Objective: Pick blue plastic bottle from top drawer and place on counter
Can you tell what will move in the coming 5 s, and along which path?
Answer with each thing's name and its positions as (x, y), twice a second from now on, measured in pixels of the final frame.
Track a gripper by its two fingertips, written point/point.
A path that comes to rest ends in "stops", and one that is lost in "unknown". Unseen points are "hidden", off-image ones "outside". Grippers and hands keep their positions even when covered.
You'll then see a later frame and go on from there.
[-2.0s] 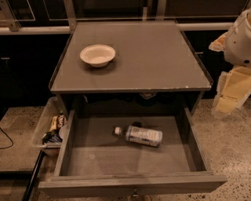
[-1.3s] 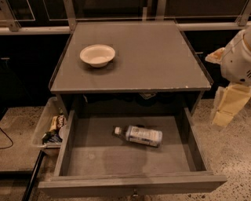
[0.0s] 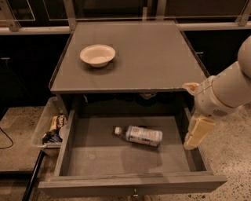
clear plastic bottle with blue label: (140, 136) (140, 136) (140, 136) (140, 136) (140, 136) (140, 136) (140, 136) (139, 136) (140, 134) (142, 132) (144, 121)
robot gripper with yellow fingers: (183, 86)/(187, 148) (174, 98)/(171, 152) (165, 106)/(162, 156) (157, 111)/(155, 158) (150, 114)/(149, 159) (146, 118)/(145, 156) (145, 125)/(142, 148) (144, 126)/(142, 146) (145, 125)/(143, 144) (147, 122)/(146, 143) (149, 109)/(149, 132)

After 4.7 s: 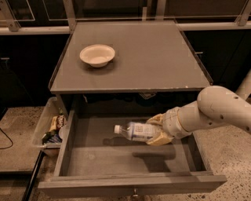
clear plastic bottle with blue label: (142, 132) (145, 115) (146, 109) (145, 90) (141, 68) (139, 51) (140, 47) (143, 50) (146, 55) (148, 58) (149, 59)
robot gripper with yellow fingers: (147, 122)/(147, 143) (150, 103)/(151, 127) (151, 96)/(152, 121) (150, 76)/(151, 102) (146, 56)/(150, 80) (144, 39)/(147, 63) (145, 36)/(147, 58) (149, 40)/(148, 59) (152, 44)/(150, 63) (153, 48)/(153, 66) (155, 49)/(154, 67)

